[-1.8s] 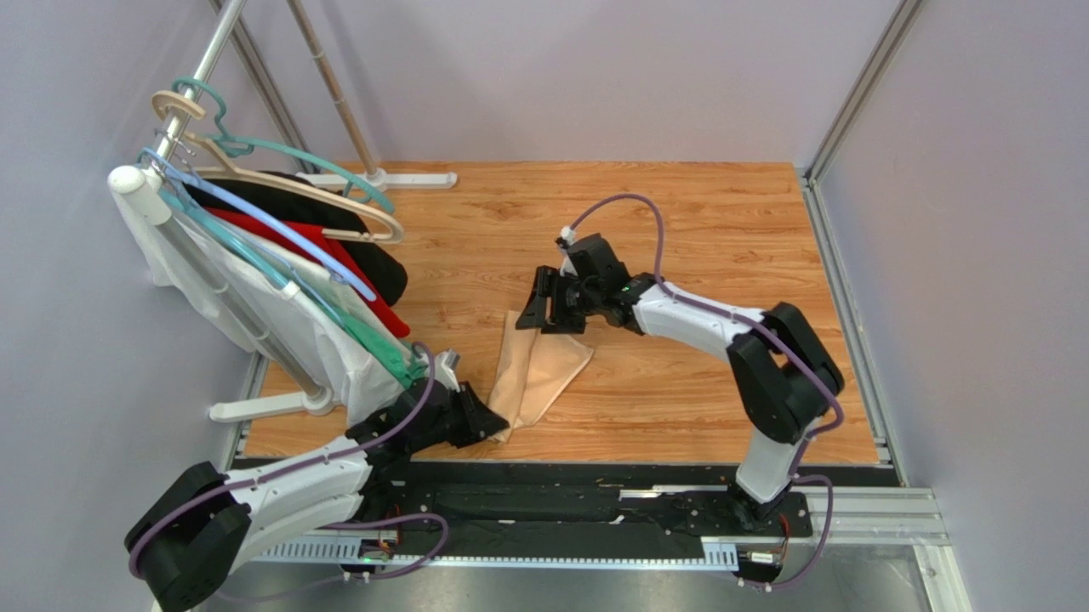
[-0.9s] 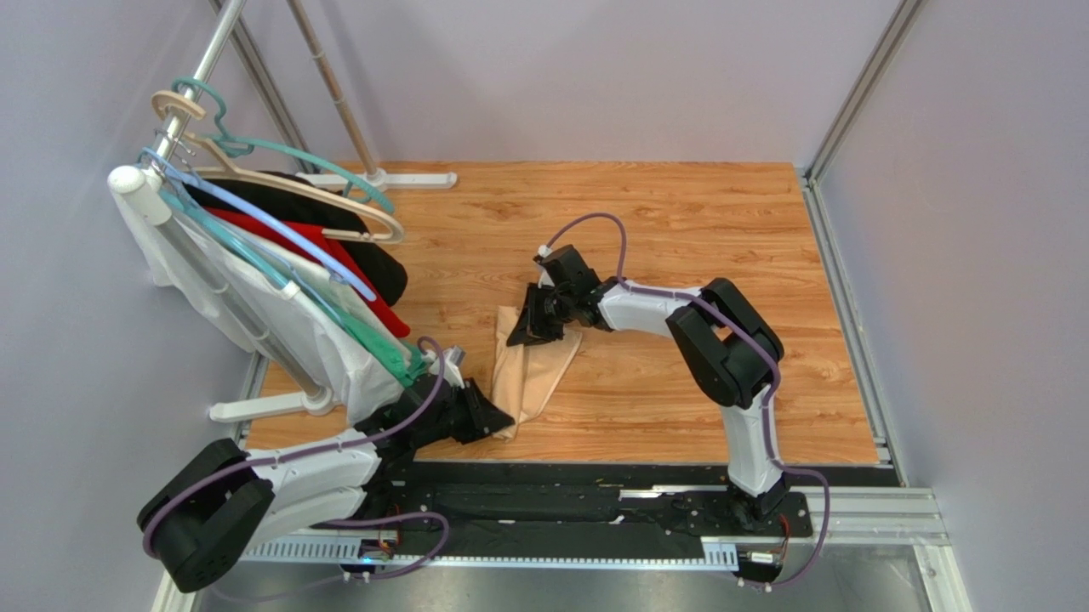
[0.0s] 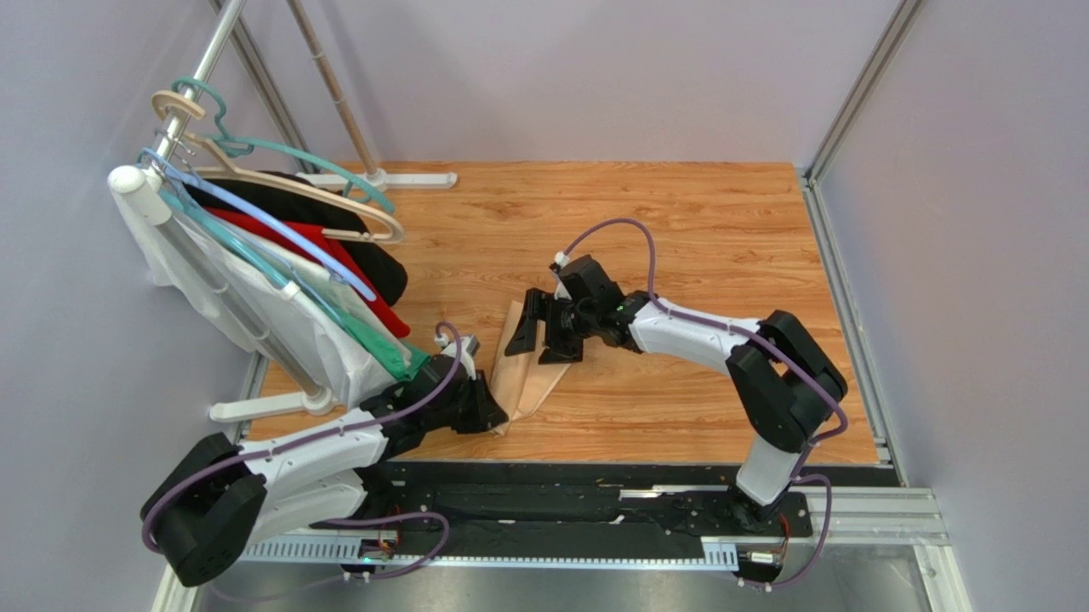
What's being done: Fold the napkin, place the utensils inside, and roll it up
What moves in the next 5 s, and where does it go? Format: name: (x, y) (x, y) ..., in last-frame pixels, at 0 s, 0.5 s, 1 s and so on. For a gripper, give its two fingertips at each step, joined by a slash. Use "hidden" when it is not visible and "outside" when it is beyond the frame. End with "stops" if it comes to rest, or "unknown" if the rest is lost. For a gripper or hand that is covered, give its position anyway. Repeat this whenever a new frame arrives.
peach cloth napkin: (529, 364) (521, 362) (514, 359) (510, 357) (507, 357) (504, 355) (506, 355) (510, 354) (509, 352) (507, 349) (516, 364)
robot's left gripper: (501, 416)/(505, 416) (494, 412)/(498, 412) (493, 408)/(497, 409) (487, 405)/(503, 409) (493, 399)/(527, 409) (486, 396)/(515, 396) (479, 406)/(506, 399) (498, 399)/(520, 392) (500, 400)/(518, 395) (508, 399)/(508, 399) (509, 416)/(509, 416)
robot's right gripper: (507, 352)/(538, 361) (482, 383)/(509, 394) (490, 390)/(498, 393) (493, 388)/(493, 388) (497, 388)/(497, 388) (502, 386)/(502, 387) (507, 385)/(507, 385) (508, 385)/(508, 385) (502, 380)/(502, 380) (500, 381)/(501, 381) (514, 374)/(528, 381)

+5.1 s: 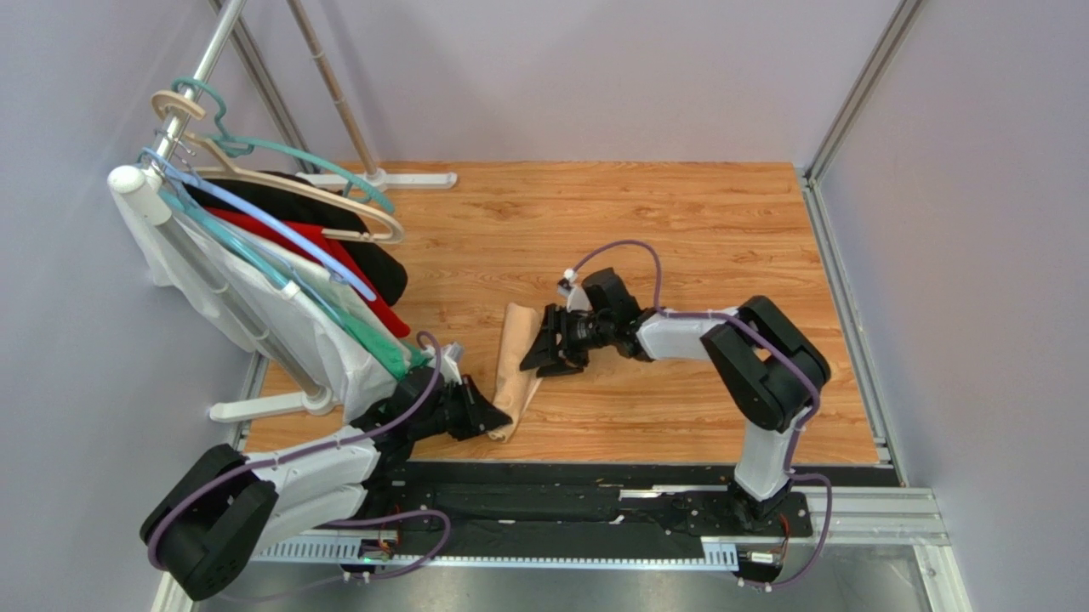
robot's left gripper: (508, 419)/(508, 419) (505, 424)/(505, 423) (505, 423)/(506, 423) (507, 420)/(507, 420) (504, 415)/(504, 415) (501, 404)/(501, 403) (489, 399)/(489, 399) stops
robot's right gripper: (522, 364)/(536, 370) (552, 342)/(570, 345) (546, 339)/(561, 340) (548, 341)/(548, 341) (573, 357)/(573, 357) (581, 355)/(581, 355) (545, 339)/(545, 339) (533, 334)/(534, 334) (533, 338)/(548, 340) (521, 337)/(534, 340) (528, 342)/(528, 342)

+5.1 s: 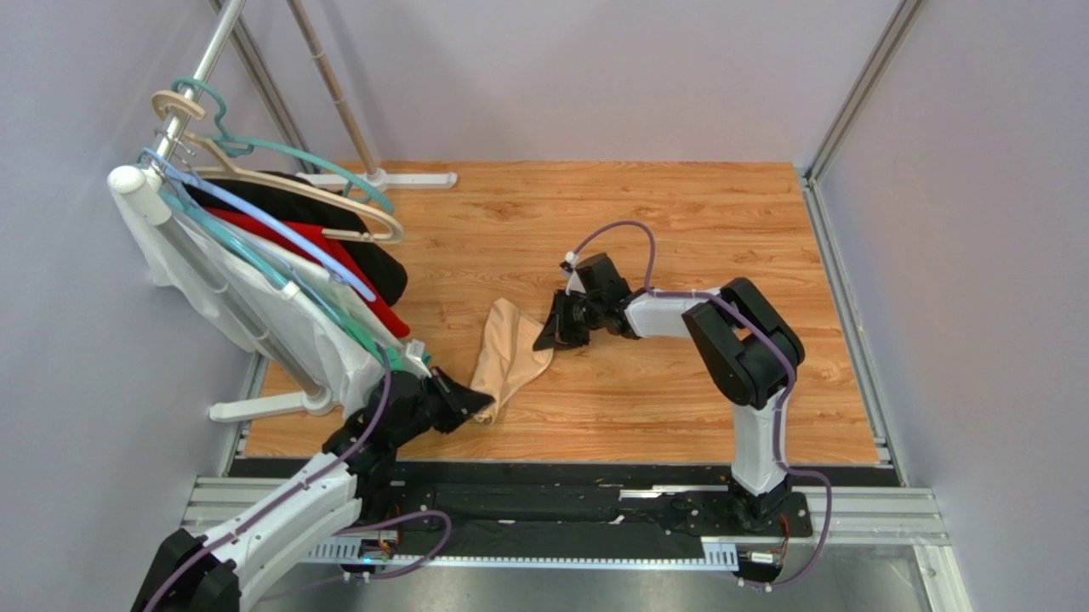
peach cloth napkin: (509, 357) (519, 357) (522, 353) (527, 355) (539, 341) (548, 327) (553, 320) (552, 322) (550, 325) (551, 330) (553, 336)
robot's left gripper: (489, 398)/(489, 398) (489, 390)/(489, 390) (484, 392)/(484, 392) (491, 390)/(492, 390) (507, 381)/(508, 381) (517, 367)/(518, 367) (525, 360)/(526, 361) (532, 362)/(532, 362) (509, 377)/(547, 399) (513, 375)/(547, 393) (526, 375)/(550, 376)
robot's right gripper: (538, 346)/(538, 346) (552, 356)/(552, 356) (557, 363)/(557, 363) (560, 362)/(560, 362) (561, 356)/(561, 356) (571, 328)/(586, 336) (542, 314)/(558, 324) (537, 325)/(545, 331) (541, 331)/(541, 332) (548, 337)/(548, 337) (551, 341)/(551, 341)

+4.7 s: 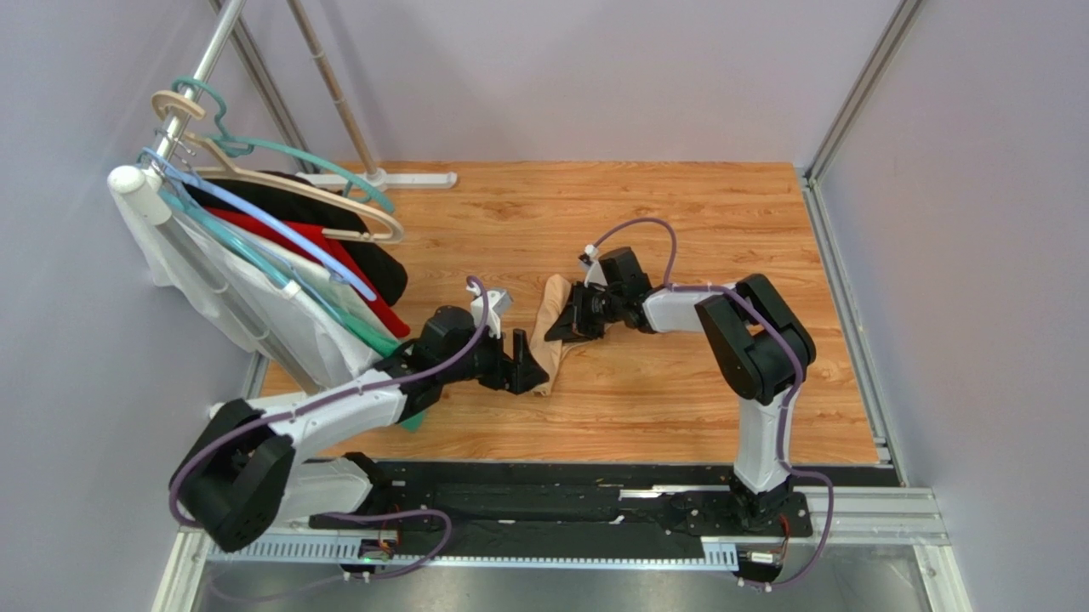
peach cloth napkin: (553, 333) (553, 338) (551, 355) (553, 357) (552, 356) (551, 358) (551, 359) (548, 356) (545, 355) stops
robot's left gripper: (519, 368)/(548, 376) (524, 373)/(549, 373) (536, 361)/(559, 360) (542, 363)/(562, 361) (537, 377)/(556, 373) (546, 393)/(552, 391) (546, 395)/(550, 394) (530, 390)/(535, 390) (528, 392)/(533, 392) stops
robot's right gripper: (550, 338)/(551, 338) (551, 343)/(552, 343) (550, 356)/(550, 356) (550, 357)/(551, 357) (549, 353)/(549, 353) (549, 355)/(549, 355) (550, 359)/(551, 360) (562, 332)/(574, 337) (528, 359)/(542, 364) (525, 361)/(539, 366) (528, 367)/(528, 367)

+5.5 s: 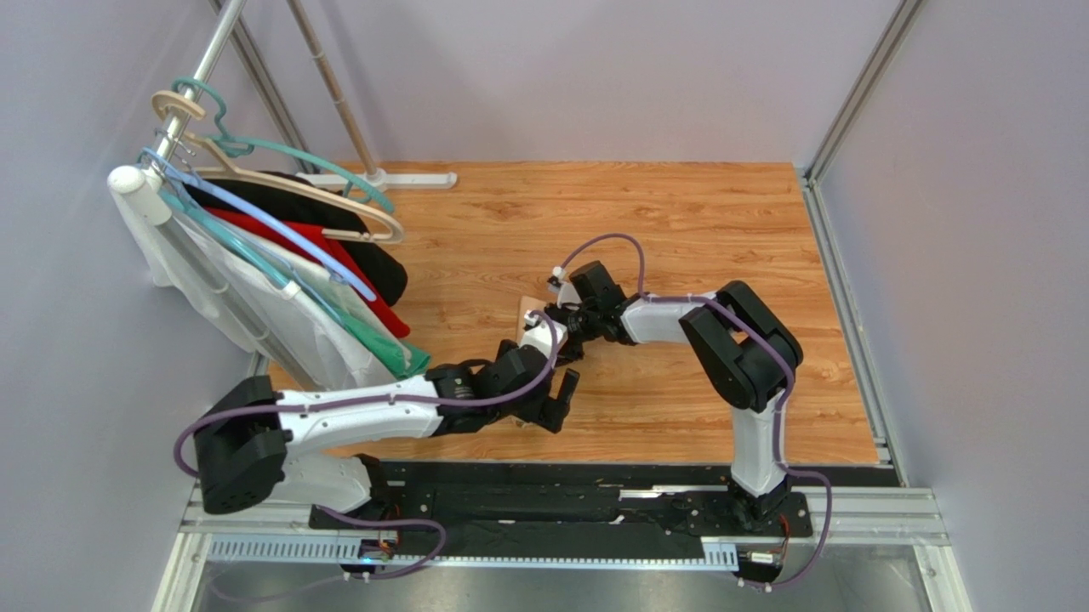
robot's left gripper: (526, 387)/(566, 407) (502, 394)/(534, 400) (520, 394)/(540, 391) (526, 392)/(545, 388) (527, 391)/(546, 387) (530, 390)/(546, 386) (538, 390)/(538, 389) (535, 387)/(535, 387) (527, 388)/(527, 388) stops
robot's right gripper: (528, 366)/(529, 366) (531, 366)/(531, 366) (531, 365)/(532, 365) (533, 362)/(533, 362) (531, 356)/(532, 356) (532, 354)/(532, 354) (532, 354)/(532, 354) (537, 348)/(545, 354) (531, 329)/(544, 333) (529, 352)/(544, 358) (526, 359)/(538, 364)

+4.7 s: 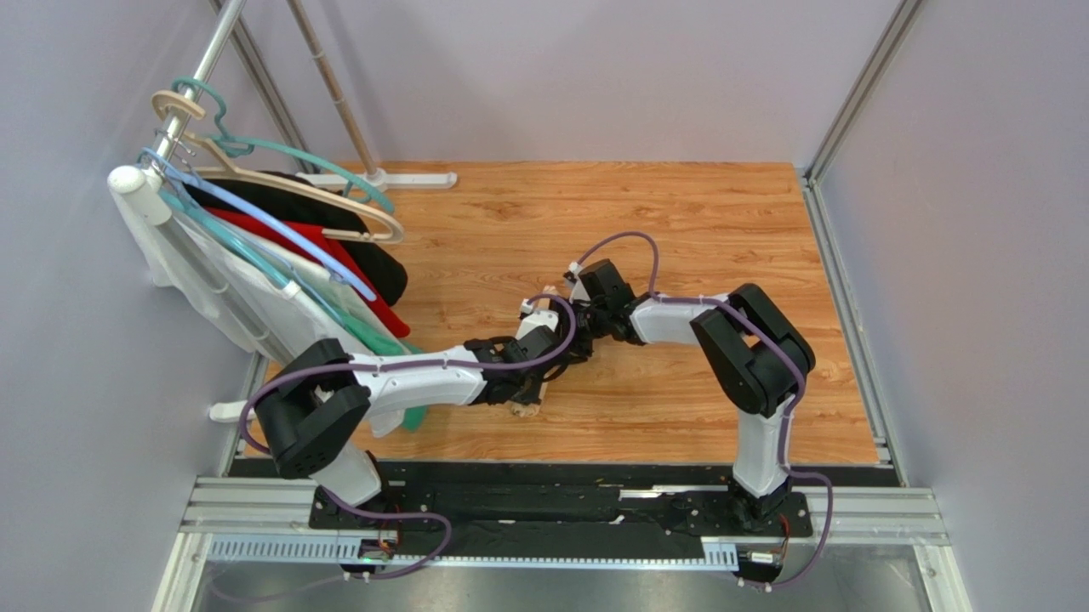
robot's left gripper: (528, 389)/(528, 389) (525, 389)/(535, 396) (541, 381)/(572, 403) (508, 394)/(535, 397) (515, 401)/(541, 395) (529, 397)/(536, 395) (533, 391)/(533, 391) (529, 390)/(529, 390) (536, 390)/(536, 390) (535, 393)/(543, 396) (545, 389)/(571, 400)
robot's right gripper: (529, 357)/(543, 362) (530, 364)/(531, 364) (532, 362)/(532, 363) (536, 363)/(537, 363) (539, 364)/(539, 364) (542, 363)/(543, 363) (542, 358)/(549, 362) (561, 343)/(573, 347) (562, 355)/(574, 360) (550, 356)/(559, 362) (546, 351)/(555, 357)

